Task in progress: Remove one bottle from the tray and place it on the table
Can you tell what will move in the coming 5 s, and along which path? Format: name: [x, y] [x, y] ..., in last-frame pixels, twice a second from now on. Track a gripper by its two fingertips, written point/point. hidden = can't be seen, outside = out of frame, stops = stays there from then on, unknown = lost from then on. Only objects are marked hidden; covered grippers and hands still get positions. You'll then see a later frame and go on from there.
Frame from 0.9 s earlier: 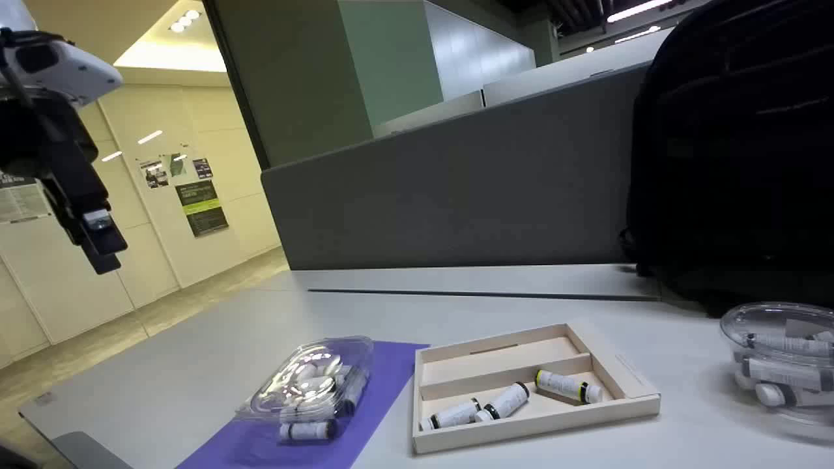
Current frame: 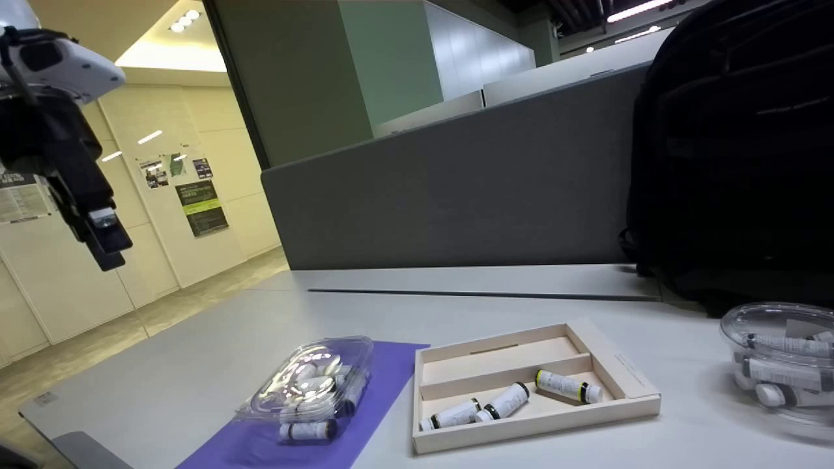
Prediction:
black robot gripper: [112, 267]/[120, 248] [198, 248]/[236, 244] [237, 253]/[293, 258] [327, 262]/[388, 274] [425, 294]/[484, 308] [444, 306]/[502, 318] [460, 329]/[523, 343] [469, 363]/[537, 379] [474, 380]/[535, 397] [498, 397]/[529, 405] [509, 390]/[532, 396]

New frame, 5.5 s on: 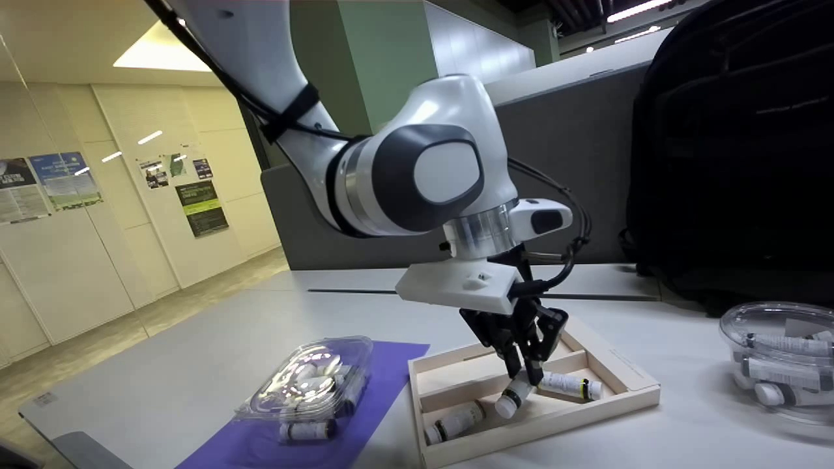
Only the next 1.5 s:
white bottle with dark band: [516, 392] [531, 423] [540, 453] [539, 458]
black robot gripper: [516, 379]/[537, 383] [535, 405]/[558, 417] [543, 436]/[567, 455] [531, 427]/[575, 466]

